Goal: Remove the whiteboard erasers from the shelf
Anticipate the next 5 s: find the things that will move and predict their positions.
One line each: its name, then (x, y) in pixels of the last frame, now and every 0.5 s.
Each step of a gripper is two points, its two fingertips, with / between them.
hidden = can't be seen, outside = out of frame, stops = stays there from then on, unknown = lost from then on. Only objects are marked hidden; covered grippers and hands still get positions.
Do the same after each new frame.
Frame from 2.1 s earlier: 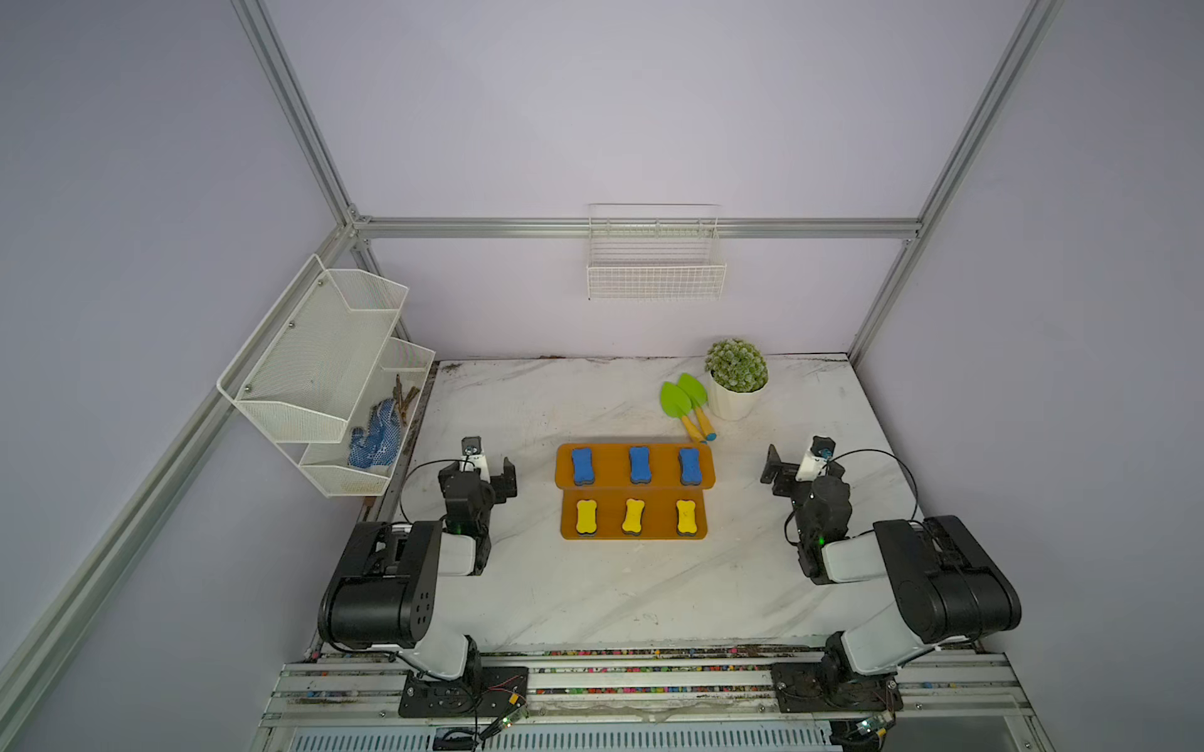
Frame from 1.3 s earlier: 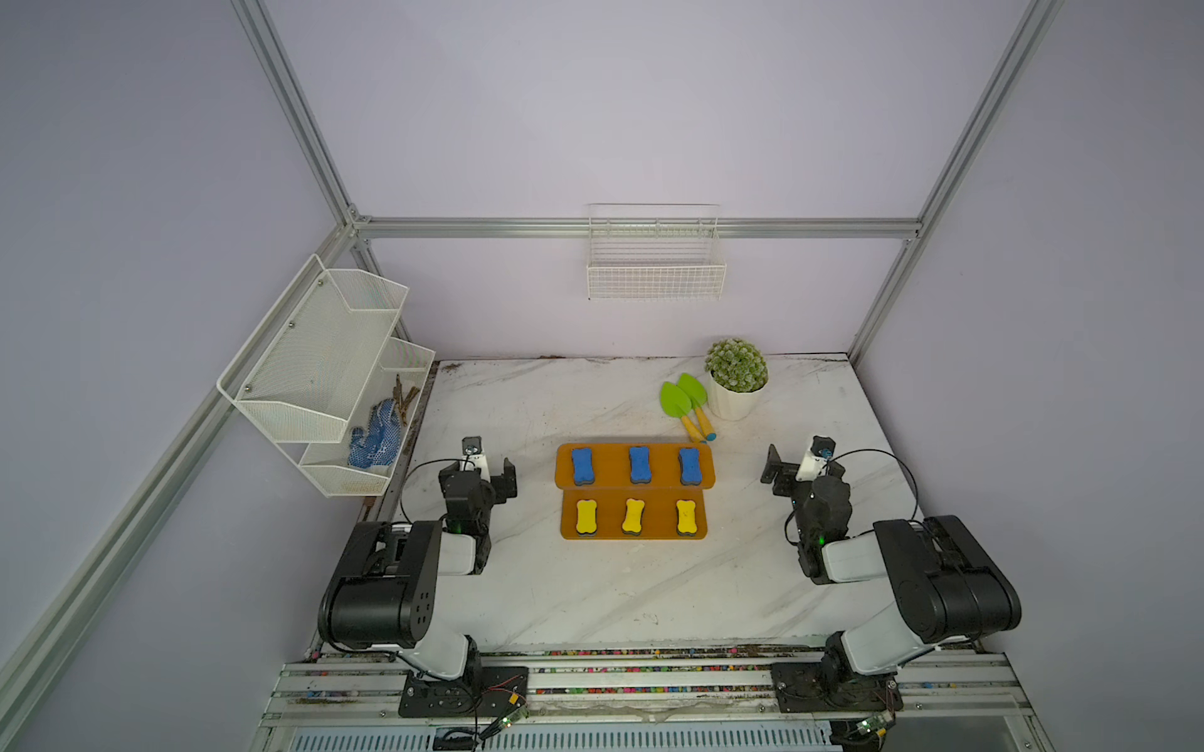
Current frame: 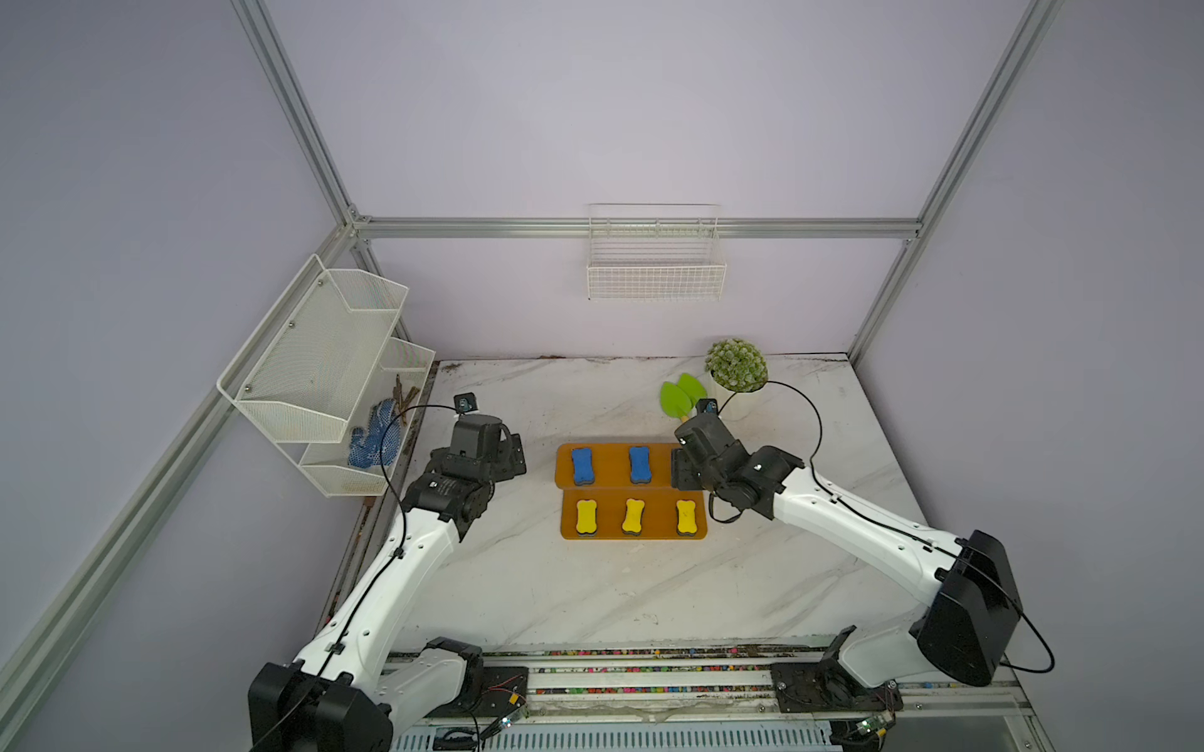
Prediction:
robot's right gripper: (673, 462)/(706, 462) (675, 463)/(701, 463) (680, 464)/(701, 464) (687, 464)/(705, 464) (693, 512)/(710, 513) (691, 576)/(707, 577) (691, 597)/(707, 598) (690, 613)/(708, 614) (692, 613)/(711, 615) (694, 613)/(717, 614) (681, 587)/(713, 588)

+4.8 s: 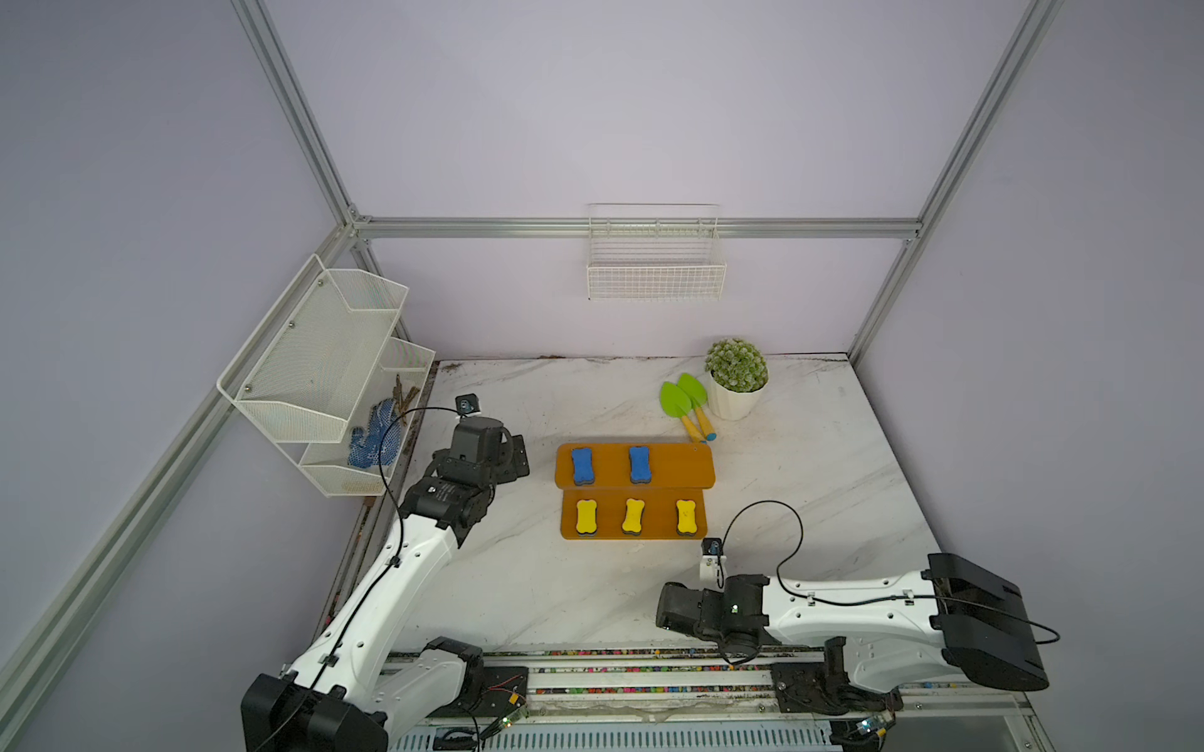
blue eraser: (640, 464) hidden hidden hidden hidden hidden hidden hidden hidden hidden (658, 617)
robot's left gripper: (461, 455)/(514, 445) (473, 460)/(526, 452) (479, 466)/(531, 461) stops
robot's right gripper: (689, 605)/(720, 606) (657, 521)/(688, 523) (623, 457)/(652, 457) (625, 461)/(649, 460) (629, 462)/(647, 461) (638, 472)/(654, 471) (653, 576)/(669, 574) (652, 618)/(668, 616) (650, 613)/(668, 612) (648, 614)/(669, 613) (638, 582)/(663, 581)

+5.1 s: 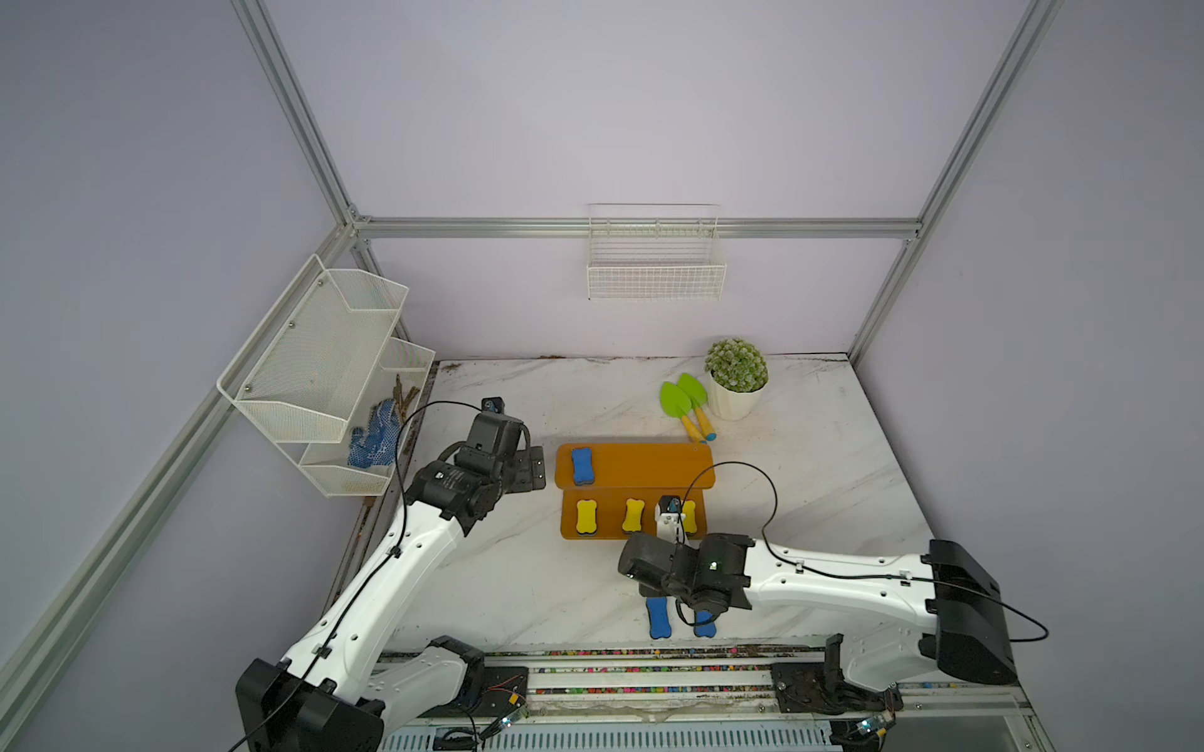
blue eraser: (583, 466) (583, 466) (583, 466) (580, 466) (578, 466) hidden hidden hidden (583, 615) stops
robot's left gripper: (486, 466)/(536, 462) (560, 457)/(601, 455) (566, 466)/(602, 464) (568, 464)/(592, 463) (571, 463)/(585, 462) (561, 504)/(576, 503) (547, 600)/(562, 599) (566, 604)/(580, 604) (576, 610)/(589, 610) stops
robot's right gripper: (643, 565)/(668, 565) (719, 498)/(742, 502) (721, 496)/(742, 499) (715, 498)/(736, 500) (714, 499)/(734, 501) (712, 499)/(731, 501) (724, 505)/(742, 507) stops

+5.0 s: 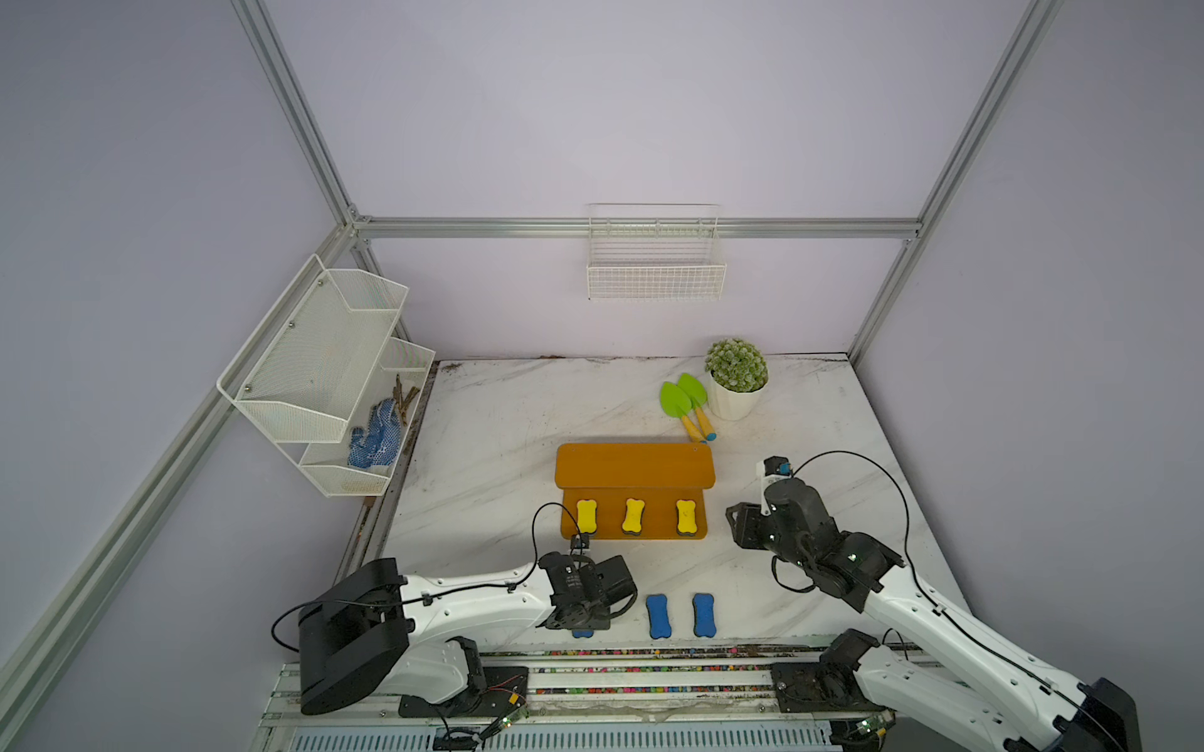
yellow eraser: (687, 517) (687, 517) (687, 517) (687, 517) (687, 517) (687, 517) (687, 516) (692, 514) (701, 522) (703, 548) (700, 553)
robot's left gripper: (568, 611)/(599, 611) (559, 562)/(596, 560) (514, 508)/(552, 502) (510, 488)/(547, 483) stops
robot's right gripper: (727, 512)/(746, 513) (702, 527)/(721, 528) (685, 524)/(707, 525) (681, 531)/(707, 533) (673, 525)/(701, 526) (676, 525)/(704, 525) (673, 527)/(705, 526) (682, 525)/(701, 525) (693, 533)/(710, 534) (695, 561)/(714, 563) (685, 565)/(714, 568)

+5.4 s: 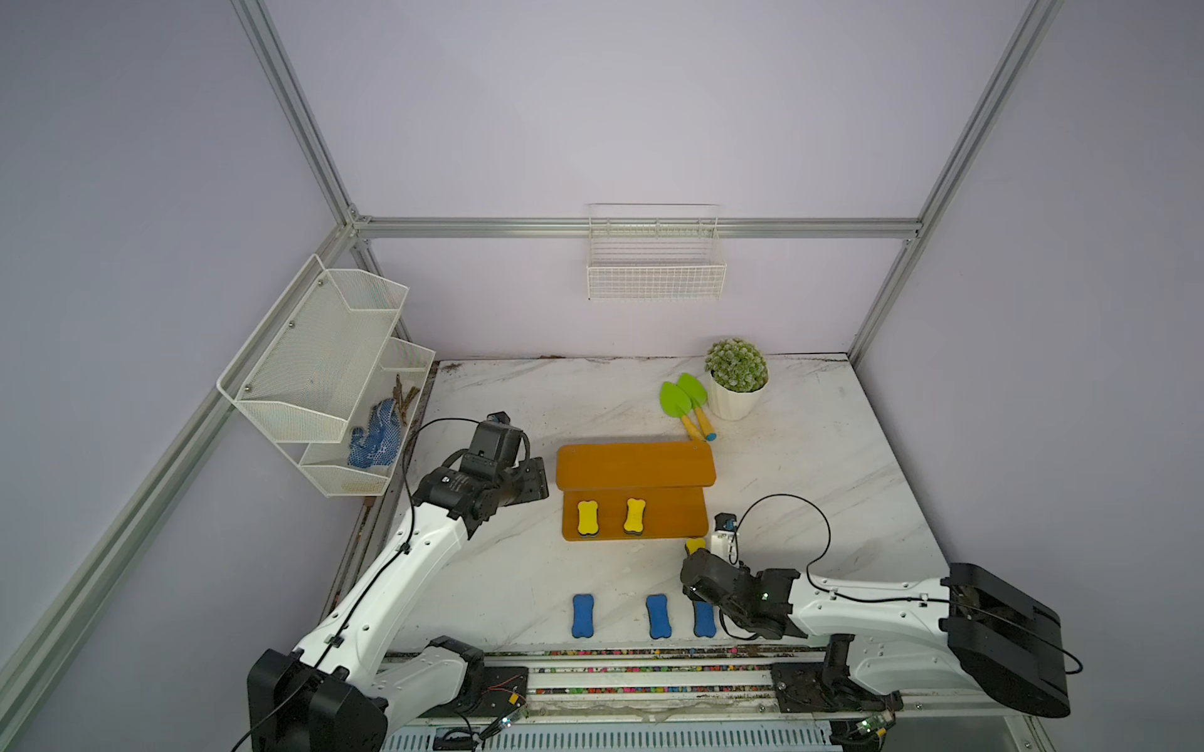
yellow eraser: (634, 515) (634, 515) (634, 515) (634, 515) (634, 515) (634, 515) (634, 515) (636, 515) (641, 517) (649, 551) (649, 555)
robot's left gripper: (508, 482)/(544, 476) (508, 485)/(544, 479) (490, 495)/(526, 487) stops
robot's right gripper: (684, 564)/(712, 567) (681, 551)/(707, 553) (623, 528)/(649, 527) (619, 523)/(647, 523) (617, 522)/(645, 521) (618, 522)/(645, 521) (622, 523)/(646, 522) (626, 524)/(644, 523) (629, 528)/(647, 527) (640, 559)/(658, 557) (640, 565)/(659, 562)

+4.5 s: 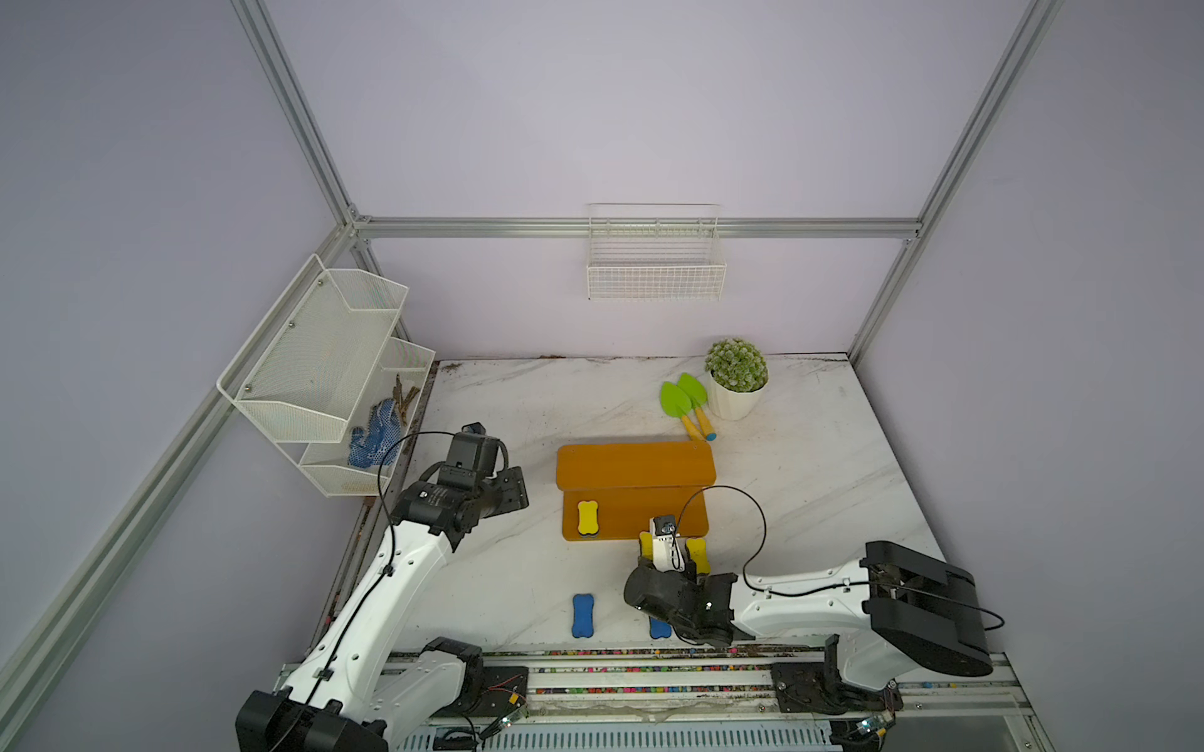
robot's left gripper: (485, 495)/(521, 486) (483, 494)/(520, 485) (483, 494)/(520, 485) (490, 494)/(524, 487) (541, 528)/(574, 529) (550, 527)/(589, 528) (575, 523)/(609, 524) (573, 526)/(605, 528) (569, 525)/(600, 526) (569, 527)/(602, 530) (577, 525)/(611, 528)
robot's right gripper: (640, 559)/(658, 557) (640, 565)/(659, 562) (636, 568)/(661, 565) (633, 546)/(663, 542) (703, 511)/(730, 511) (711, 510)/(744, 508) (714, 506)/(751, 502) (715, 507)/(751, 502) (712, 509)/(746, 503) stops

